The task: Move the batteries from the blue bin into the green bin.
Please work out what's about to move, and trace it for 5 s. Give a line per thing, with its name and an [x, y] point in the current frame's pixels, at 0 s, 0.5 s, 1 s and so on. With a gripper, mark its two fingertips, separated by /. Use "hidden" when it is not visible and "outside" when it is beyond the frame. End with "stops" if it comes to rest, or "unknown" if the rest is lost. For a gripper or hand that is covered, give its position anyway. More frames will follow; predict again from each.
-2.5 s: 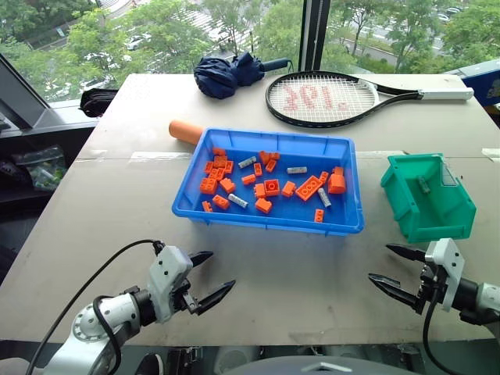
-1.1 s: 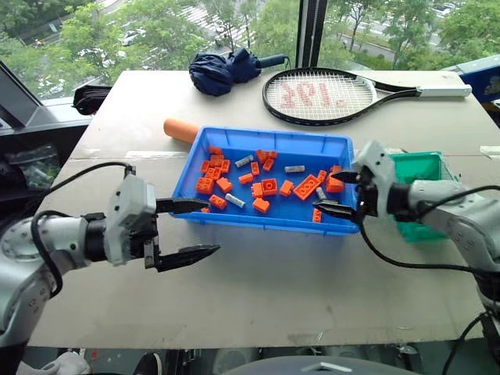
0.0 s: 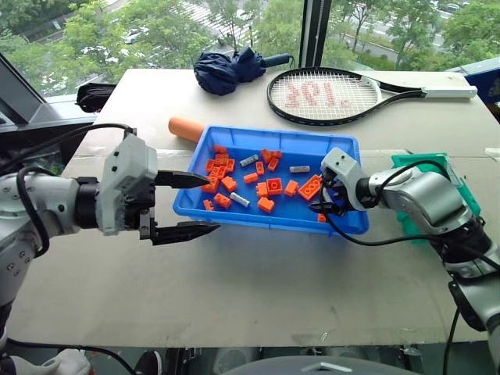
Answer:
grey battery: hidden hidden [331, 192] [376, 187] [424, 197] hidden hidden hidden [427, 196] stops
grey battery: [299, 169] [306, 170] [309, 169] [304, 168] [299, 168] [299, 167] [298, 166] [308, 141] [420, 144] [414, 198] [419, 200]
grey battery: [240, 199] [248, 204] [252, 204] hidden hidden hidden hidden [243, 204] stops
grey battery: [249, 160] [259, 168] [266, 171] [262, 171] [257, 171] stops
small orange brick: [251, 178] [259, 180] [261, 180] [257, 181] [252, 181] [251, 181] [251, 181] [252, 180] hidden [250, 179] [251, 179]
blue bin: [272, 180] [283, 183] [287, 183] [283, 182] [277, 182] stops
left gripper: [211, 181]/[221, 225] [211, 179]/[221, 221] [215, 177]/[224, 220] [234, 168]/[244, 211] [255, 162]/[264, 205] [229, 161]/[241, 201] [204, 159]/[218, 197] [205, 150]/[222, 187] [269, 129]/[281, 171] [251, 150]/[262, 189] [182, 177]/[195, 213]
right gripper: [320, 184]/[309, 206] [327, 194]/[319, 210] [330, 188]/[327, 196] [371, 172]/[367, 178] [416, 167]/[410, 171] [372, 166]/[367, 170] [328, 165]/[324, 170] [312, 141]/[308, 148] [423, 145]/[419, 152] [427, 148]/[401, 165] [278, 169]/[267, 191]

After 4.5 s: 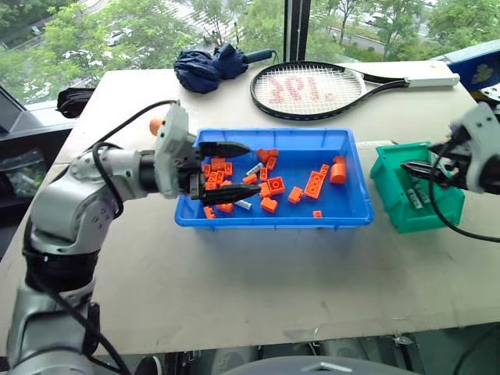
grey battery: [241, 203] [242, 202] [240, 204] [239, 204] [280, 159] [422, 171] [412, 205] [410, 204] [408, 204] [407, 204] hidden
small orange brick: [250, 179] [251, 179] hidden hidden [252, 179] [252, 179] [252, 179] [250, 179] [248, 180] [247, 180] [256, 167]
left gripper: [251, 150]/[262, 189] [182, 177]/[195, 213] [157, 178]/[174, 213] [154, 173]/[171, 209] [195, 158]/[209, 195] [283, 138]/[294, 181] [278, 148]/[288, 191] [236, 155]/[250, 195] [194, 163]/[212, 198] [160, 168]/[181, 202] [162, 164]/[183, 198]
right gripper: [427, 148]/[401, 165] [278, 169]/[267, 191] [238, 191]/[230, 212] [237, 200]/[233, 210] [281, 155]/[277, 164] [420, 169]/[415, 176] [415, 170]/[409, 173] [353, 171]/[349, 181] [292, 173]/[289, 188] [242, 173]/[242, 193] [255, 161]/[254, 175]

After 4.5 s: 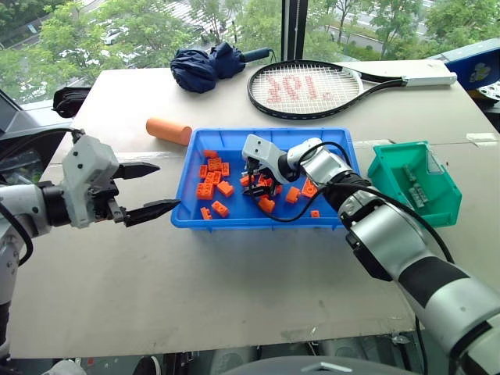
grey battery: hidden hidden [262, 164] hidden hidden hidden hidden [248, 170] [300, 161] [426, 155] hidden
small orange brick: [247, 180] [256, 167] [266, 153] hidden hidden hidden hidden hidden hidden [284, 166] [286, 166]
left gripper: [160, 168]/[181, 202] [162, 164]/[183, 198] [164, 160]/[185, 194] [164, 159]/[184, 192] [157, 159]/[178, 192] [149, 159]/[171, 191] [148, 159]/[170, 192] [147, 159]/[168, 192] [181, 153]/[199, 188] [261, 138]/[273, 179] [277, 143]/[288, 185]
right gripper: [242, 173]/[242, 193] [255, 161]/[254, 175] [268, 149]/[266, 157] [278, 146]/[273, 158] [261, 154]/[253, 174] [247, 155]/[238, 183] [248, 160]/[241, 179] [248, 164]/[244, 176] [301, 159]/[297, 166] [426, 156]/[420, 162] [417, 173]/[411, 175]

